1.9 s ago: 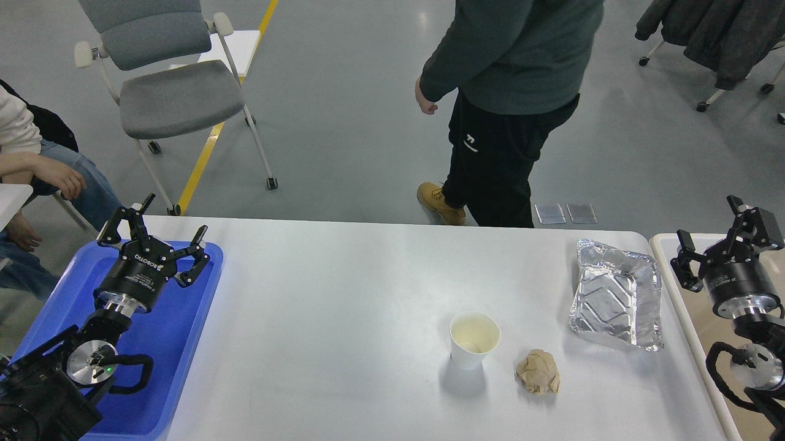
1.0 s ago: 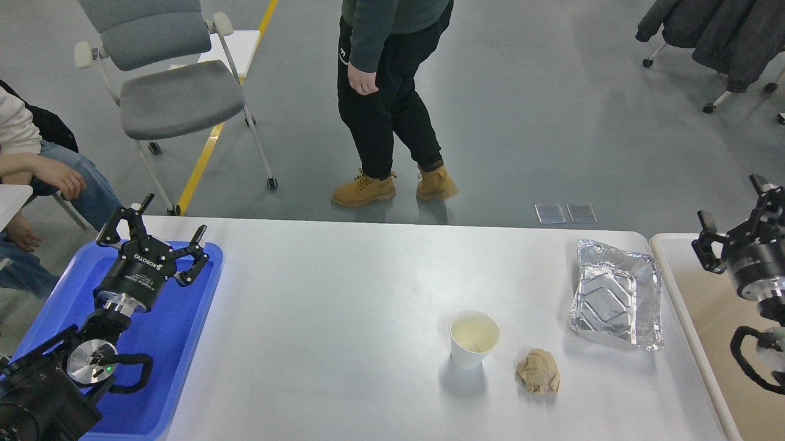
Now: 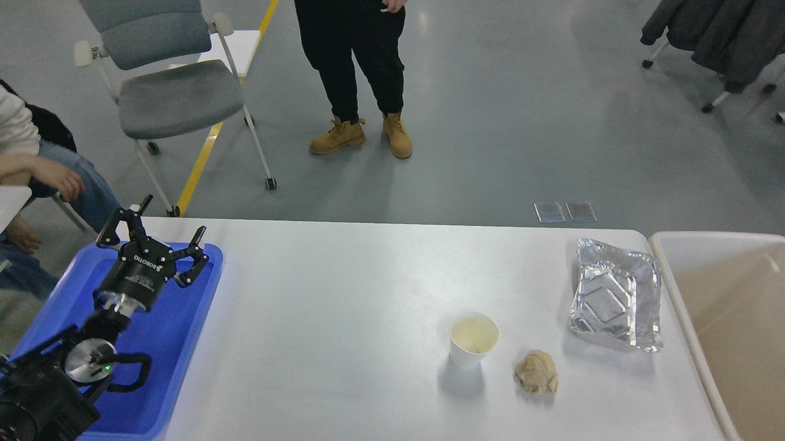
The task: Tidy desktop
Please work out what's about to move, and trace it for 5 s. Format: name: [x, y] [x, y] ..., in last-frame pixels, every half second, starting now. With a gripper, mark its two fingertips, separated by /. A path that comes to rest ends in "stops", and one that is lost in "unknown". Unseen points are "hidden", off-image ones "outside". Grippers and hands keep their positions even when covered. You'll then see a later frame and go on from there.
robot's right gripper: outside [684, 106]/[746, 106] [627, 251]/[684, 243] [587, 260]/[643, 275] [577, 277]/[631, 274] [572, 286]/[625, 280] [525, 289]/[577, 293] [491, 316]/[538, 321] [479, 326]/[523, 332] [487, 334]/[512, 337] [497, 333]/[497, 333]

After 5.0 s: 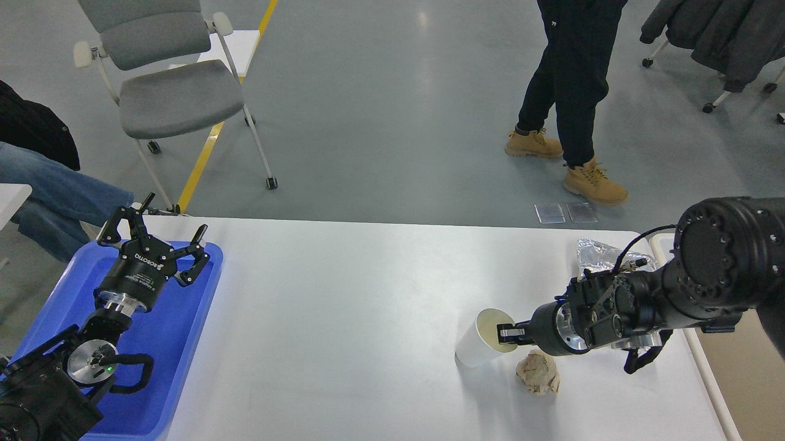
white paper cup: [486, 337] [499, 285] [540, 231] [585, 193] [644, 176] hidden hidden [783, 342] [761, 364] hidden hidden
robot's right gripper: [497, 333]/[497, 333] [497, 298]/[497, 298] [558, 216]/[558, 216] [602, 182]/[602, 182] [650, 169]/[650, 169] outside outside outside [779, 340]/outside [776, 294]/outside outside

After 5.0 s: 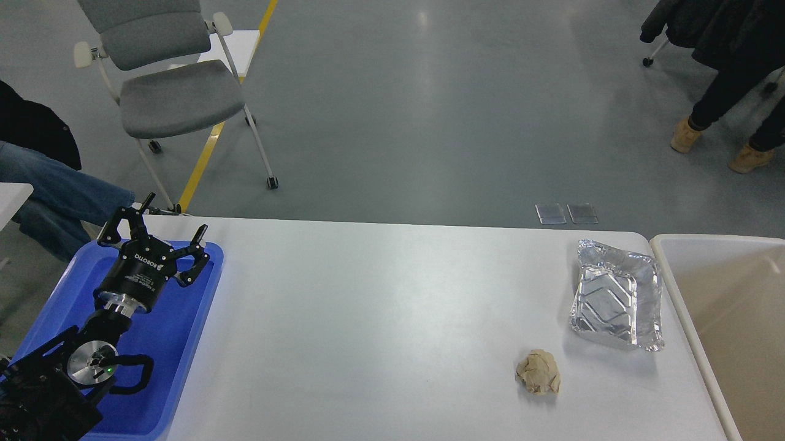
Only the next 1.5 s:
robot's right gripper: outside [750, 44]/outside [657, 100]/[703, 120] [600, 182]/[651, 194]

